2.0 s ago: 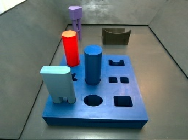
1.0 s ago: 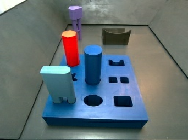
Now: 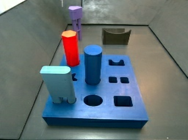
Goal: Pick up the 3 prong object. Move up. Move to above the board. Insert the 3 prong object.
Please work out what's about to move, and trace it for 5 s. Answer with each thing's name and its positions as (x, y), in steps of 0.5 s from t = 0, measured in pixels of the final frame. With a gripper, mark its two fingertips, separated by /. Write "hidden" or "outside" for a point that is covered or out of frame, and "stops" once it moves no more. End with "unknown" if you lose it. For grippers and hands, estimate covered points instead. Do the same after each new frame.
purple three-prong peg: (76, 22) (76, 22) (76, 22) (76, 22) (77, 22) (76, 21) (76, 18) (75, 10) (74, 3) (78, 2) (82, 0)
gripper: (82, 7)/(65, 7) (82, 8)/(64, 9) (84, 9)/(66, 10) (86, 11)/(68, 12) (81, 12)/(73, 12) (80, 11)/(72, 12) (81, 8)/(72, 8) outside outside outside outside

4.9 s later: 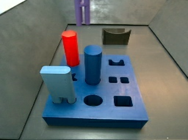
purple three-prong peg: (82, 0) (85, 0) (87, 0) (91, 7) (94, 15) (98, 23) (97, 28) (96, 32) (94, 36) stops
gripper: outside outside outside outside outside (108, 1)/(96, 3) (104, 13)/(93, 15) (102, 16)/(91, 19) (102, 20)/(91, 22) (104, 20)/(93, 22) (102, 19)/(91, 22)

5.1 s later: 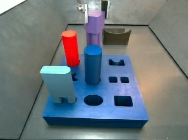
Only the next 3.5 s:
purple three-prong peg: (94, 35) (93, 36) (93, 36) (94, 36) (95, 36) (94, 36) (90, 43) (84, 53)
blue shape board: (95, 89) (95, 89) (95, 89) (95, 89) (95, 89) (95, 89) (91, 94) (85, 102)
red hexagonal peg: (71, 49) (71, 49) (71, 49) (71, 49) (71, 49) (71, 49) (66, 51) (59, 55)
blue cylinder peg: (93, 65) (93, 65) (93, 65) (93, 65) (93, 65) (93, 65) (88, 68) (81, 73)
light blue two-prong peg: (59, 84) (59, 84) (59, 84) (59, 84) (59, 84) (59, 84) (53, 89) (42, 97)
gripper: (102, 19)/(91, 22) (101, 21)/(89, 23) (103, 21)/(91, 24) (105, 21)/(93, 23) (103, 20)/(92, 23) (103, 20)/(92, 23) (97, 29)/(84, 32) (92, 42)/(78, 44)

